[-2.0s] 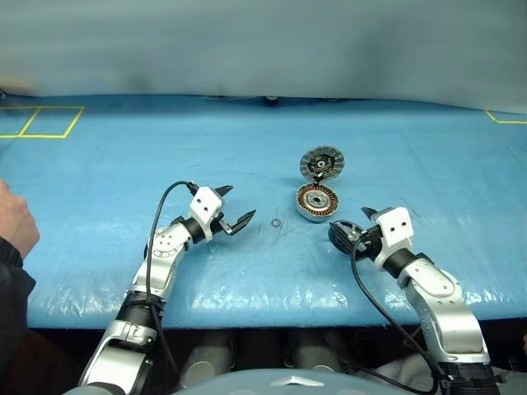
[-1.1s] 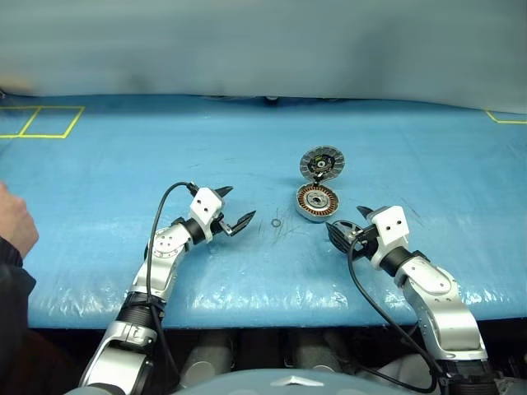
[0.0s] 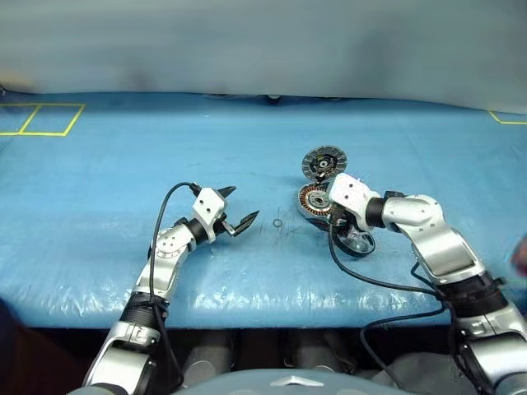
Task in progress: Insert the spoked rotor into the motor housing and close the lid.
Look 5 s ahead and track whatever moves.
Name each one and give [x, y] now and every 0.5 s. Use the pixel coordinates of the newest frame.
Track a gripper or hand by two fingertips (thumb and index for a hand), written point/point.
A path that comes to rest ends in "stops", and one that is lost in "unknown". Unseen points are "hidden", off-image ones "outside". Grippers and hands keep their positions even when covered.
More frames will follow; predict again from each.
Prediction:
motor housing with copper coils: [317, 202] [317, 202] [301, 191] [279, 186] [266, 183] [268, 183] [264, 183] [260, 183] stops
round motor lid with circuit board: [324, 164] [324, 164] [285, 158] [258, 161] [242, 162] [244, 162] [241, 162] hidden hidden hidden hidden
left gripper: [236, 187]/[259, 211] [235, 192]/[258, 214] [234, 192]/[257, 215] [231, 193]/[254, 216] [239, 197]/[258, 225] [260, 177]/[271, 212] [282, 157]/[270, 195] [276, 165]/[248, 196] [269, 166]/[244, 193] [260, 165]/[244, 187] [253, 169]/[245, 182]
right gripper: [326, 192]/[306, 219] [324, 202]/[305, 229] [319, 192]/[301, 221] [311, 185]/[293, 213] [307, 181]/[287, 209] [311, 194]/[286, 219] [309, 209]/[283, 232] [309, 209]/[284, 232] [310, 213]/[285, 237] stops
hand on the right: [516, 270]/[512, 258] [341, 155]/[311, 137] [278, 157]/[266, 165] [387, 105]/[360, 109] outside outside outside outside outside outside outside

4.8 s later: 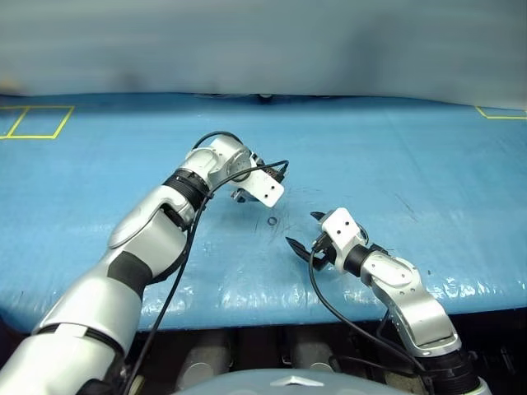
motor housing with copper coils: [259, 183] [258, 183] [255, 185] [252, 201] [234, 228] [236, 231] [237, 235] stops
round motor lid with circuit board: hidden hidden hidden [229, 166] [212, 191] [215, 194] [219, 197] [224, 200] stops
left gripper: [254, 167]/[245, 183] [250, 172]/[245, 180] [244, 172]/[239, 179] [237, 184]/[233, 192] [219, 210]/[215, 218] [221, 219]/[215, 240] [224, 227]/[216, 262] [226, 234]/[224, 279] [213, 223]/[222, 260] [201, 212]/[221, 242] [199, 211]/[221, 239]
right gripper: [310, 213]/[285, 237] [310, 211]/[285, 235] [322, 215]/[297, 237] [330, 217]/[305, 238] [329, 216]/[303, 235] [323, 214]/[296, 234] [316, 213]/[290, 232] [311, 210]/[283, 228] [302, 211]/[276, 229] [293, 213]/[268, 229] [285, 212]/[265, 226]

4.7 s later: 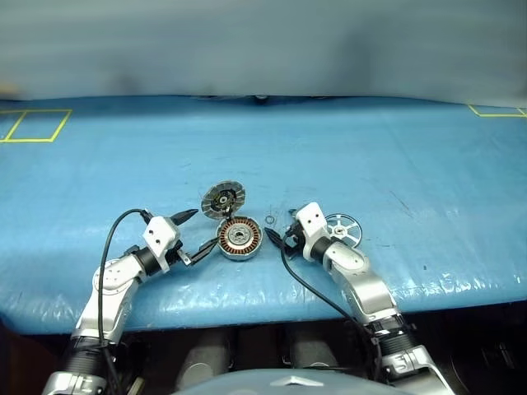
round motor lid with circuit board: [223, 200] [223, 201] [223, 202] [224, 201] [223, 201] [226, 201] [237, 197] [238, 197] [247, 196] [254, 197] [257, 197]
spoked rotor: [342, 232] [344, 232] [346, 233] [348, 234] [351, 234] [354, 235] [363, 238] [363, 239] [366, 240] stops
small metal washer: [269, 219] [272, 219] [275, 219] [239, 183] [239, 183] [240, 183] hidden hidden hidden [244, 183] hidden
left gripper: [198, 210]/[221, 238] [199, 211]/[221, 239] [200, 212]/[221, 241] [204, 211]/[226, 239] [192, 202]/[216, 226] [180, 183]/[204, 206] [210, 175]/[229, 200] [222, 176]/[239, 196] [234, 177]/[246, 190] [240, 179]/[248, 186] [239, 180]/[248, 185]
right gripper: [288, 211]/[263, 227] [284, 213]/[266, 225] [279, 215]/[269, 224] [279, 220]/[276, 223] [284, 215]/[279, 218] [287, 216]/[282, 219] [295, 216]/[290, 220] [295, 218]/[291, 220] [300, 221]/[295, 223] stops
hand on the left: outside outside outside outside outside outside outside outside [3, 260]/[0, 248] [5, 256]/[1, 236] [4, 259]/[0, 243]

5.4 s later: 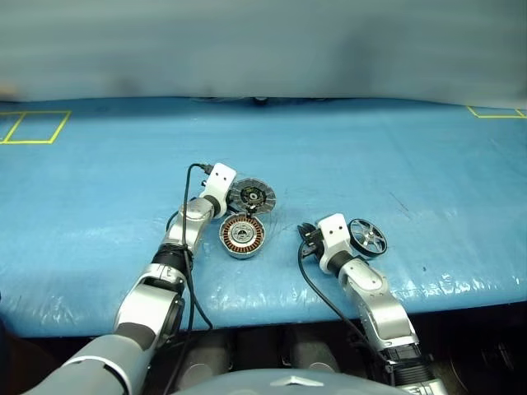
small metal washer: hidden [213, 180] [219, 210] [238, 223] [244, 230] [242, 231] stops
left gripper: [229, 177]/[236, 183] [210, 176]/[219, 181] [220, 205]/[225, 214] [239, 217]/[242, 228] [246, 224]/[249, 235] [244, 226]/[246, 237] [243, 223]/[243, 240] [243, 219]/[244, 233] [243, 225]/[245, 231] [243, 229]/[244, 234] [244, 229]/[246, 233]
right gripper: [302, 223]/[297, 225] [302, 223]/[297, 226] [297, 226]/[293, 229] [286, 233]/[282, 237] [281, 237]/[277, 241] stops

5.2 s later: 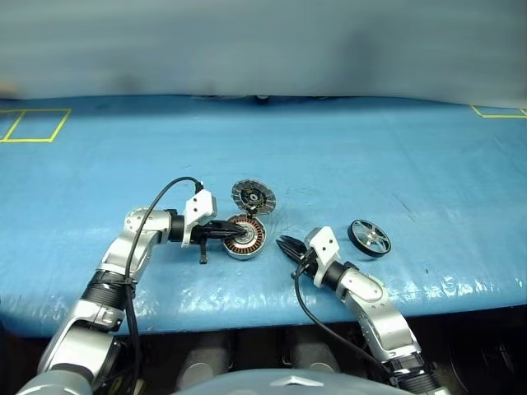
left gripper: [245, 229]/[246, 233] [244, 227]/[246, 231] [243, 225]/[244, 229] [241, 223]/[242, 227] [238, 226]/[239, 230] [233, 229]/[234, 233] [235, 227]/[236, 231] [236, 231]/[236, 235] stops
right gripper: [280, 235]/[276, 239] [277, 235]/[273, 239] [274, 234]/[270, 238] [271, 233]/[267, 238] [284, 233]/[280, 238] [375, 208]/[362, 221] [399, 236]/[378, 244] [403, 211]/[380, 230] [387, 224]/[366, 242] [384, 235]/[374, 246] [383, 238]/[376, 247]
hand on the left: outside outside outside outside outside outside [18, 188]/[14, 162] [11, 153]/[4, 132] [35, 188]/[27, 166] [21, 197]/[17, 173] [34, 212]/[32, 190]

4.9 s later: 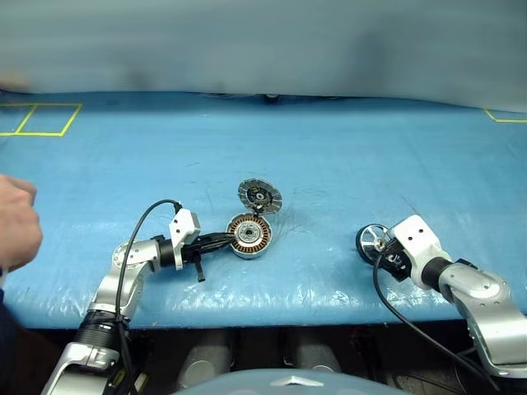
spoked rotor: [376, 244] [375, 246] [366, 244] [328, 234] [286, 235] [259, 229] [251, 231] [248, 233] stops
left gripper: [236, 235]/[236, 239] [236, 235]/[236, 239] [234, 235]/[235, 239] [231, 235]/[232, 239] [231, 235]/[232, 239] [226, 237]/[226, 240] [221, 243]/[222, 246] [221, 244]/[222, 247] [221, 244]/[222, 247] [223, 243]/[224, 246] [222, 239]/[223, 243]
right gripper: [383, 238]/[376, 246] [381, 240]/[374, 249] [375, 239]/[366, 248] [334, 229]/[324, 238] [294, 228]/[284, 240] [268, 222]/[260, 235] [259, 224]/[252, 237] [260, 219]/[249, 240] [259, 218]/[248, 240] [253, 229]/[254, 234] [251, 228]/[252, 232]
hand on the left: [34, 210]/[32, 187] [35, 221]/[30, 203] [30, 221]/[23, 204] outside outside outside outside outside outside outside outside

